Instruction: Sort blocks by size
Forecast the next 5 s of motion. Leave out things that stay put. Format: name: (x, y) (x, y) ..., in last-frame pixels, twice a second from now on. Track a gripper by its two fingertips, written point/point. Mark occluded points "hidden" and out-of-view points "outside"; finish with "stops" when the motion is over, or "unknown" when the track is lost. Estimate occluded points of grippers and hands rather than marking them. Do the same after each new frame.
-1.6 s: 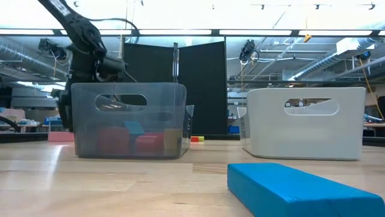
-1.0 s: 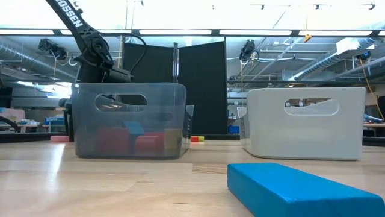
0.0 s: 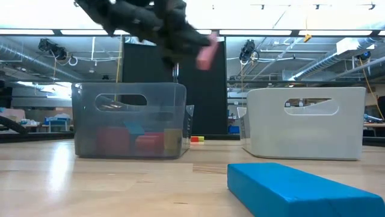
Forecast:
long blue block: (301, 192) (301, 192) (301, 192) (301, 192) (301, 192) (305, 192) (315, 178) (286, 102) (257, 26) hidden hidden
robot's left gripper: (207, 52)/(208, 46) (270, 71)/(276, 59) (216, 40)/(220, 19) (159, 5)/outside outside outside outside outside outside outside outside
robot's right gripper: outside outside outside outside (363, 35)/(222, 38) (371, 201)/(225, 162) outside/(269, 204) (247, 134)/(207, 128) outside/(226, 2) (288, 80)/(275, 81) (273, 74)/(258, 76)

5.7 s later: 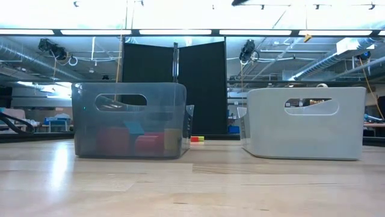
robot's left gripper: outside outside (150, 60)/(150, 57) (169, 102)/(172, 99) (178, 67)/(182, 57) (168, 37)/(171, 27) (164, 41)/(168, 32) stops
robot's right gripper: outside/(237, 10) outside outside outside (201, 53)/(202, 58) (202, 113)/(205, 114) (197, 132)/(200, 131) (202, 132)/(202, 131) (199, 134)/(195, 132) (202, 130)/(197, 130) (199, 129)/(194, 129)

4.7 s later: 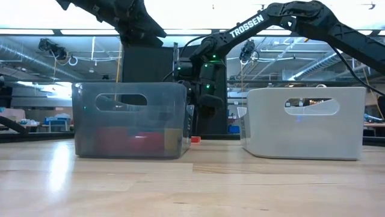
yellow block: hidden hidden hidden hidden (197, 139) (192, 137) (193, 130) (230, 85) (251, 57) hidden hidden
robot's left gripper: (163, 44)/(166, 36) (164, 42)/(167, 33) (164, 41)/(168, 32) (165, 39)/(169, 29) (166, 38)/(170, 28) (166, 38)/(170, 28) (165, 40)/(169, 30) (159, 57)/(165, 46) (164, 107)/(175, 103) (174, 128)/(190, 126) (170, 143)/(189, 143)
robot's right gripper: (199, 130)/(195, 129) (200, 129)/(194, 129) (193, 123)/(188, 121) (188, 123)/(189, 122) (192, 136)/(193, 135) (196, 137)/(197, 137) (199, 129)/(199, 129) (227, 76)/(225, 78) (291, 63)/(286, 71) (292, 56)/(279, 68) outside/(283, 14)

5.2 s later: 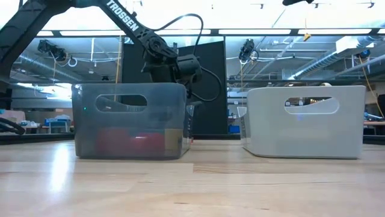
red block: (189, 140) (190, 140) (254, 67) hidden hidden hidden hidden hidden hidden hidden hidden
robot's left gripper: (170, 144)/(186, 144) (179, 141)/(184, 142) (249, 76)/(253, 69) (257, 85)/(271, 68) (198, 22)/(199, 18) (114, 40)/(114, 40) (101, 55)/(101, 55) (102, 66)/(101, 65) stops
robot's right gripper: outside/(286, 6) outside outside outside outside (313, 16)/(313, 16) (321, 40)/(321, 40) (321, 52)/(317, 54) stops

